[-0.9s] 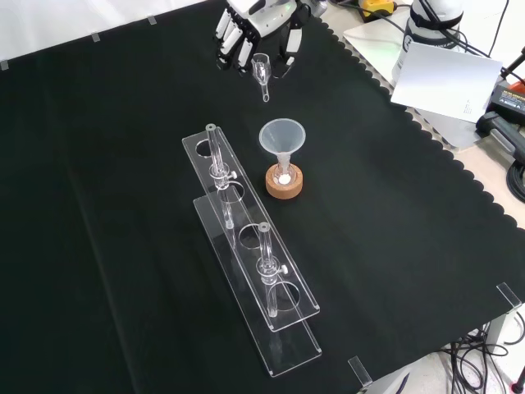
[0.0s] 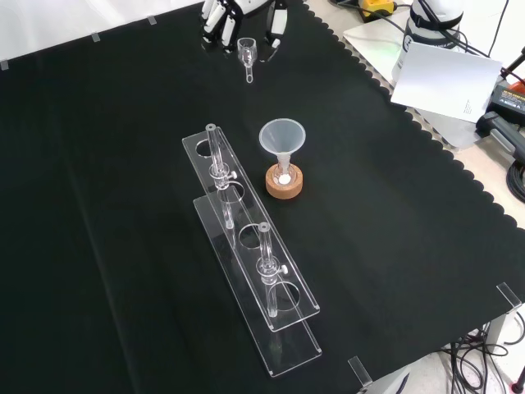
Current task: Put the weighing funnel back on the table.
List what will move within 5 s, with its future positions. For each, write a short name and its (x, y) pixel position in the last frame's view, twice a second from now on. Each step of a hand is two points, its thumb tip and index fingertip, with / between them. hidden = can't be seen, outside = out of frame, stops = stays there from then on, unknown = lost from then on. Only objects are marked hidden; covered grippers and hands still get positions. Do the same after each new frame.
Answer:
glass weighing funnel: (248, 56) (233, 52) (220, 55) (213, 60) (204, 87) (197, 108) (195, 121) (193, 129) (192, 138) (190, 142) (190, 149)
white robot hand: (262, 60)/(229, 56) (248, 56)/(214, 51) (235, 59)/(202, 53) (229, 64)/(194, 60) (219, 89)/(186, 88) (213, 110)/(180, 110) (210, 122)/(178, 123) (209, 131)/(177, 132) (208, 139)/(176, 141) (205, 143)/(173, 145) (206, 149)/(174, 152)

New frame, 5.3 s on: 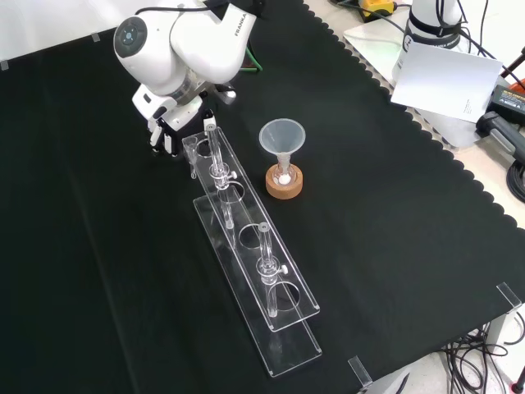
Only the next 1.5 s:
glass weighing funnel: (191, 154) (187, 146) (183, 144) (183, 144)
white robot hand: (207, 154)/(175, 157) (204, 144)/(164, 151) (203, 134)/(146, 147) (203, 129)/(142, 141)

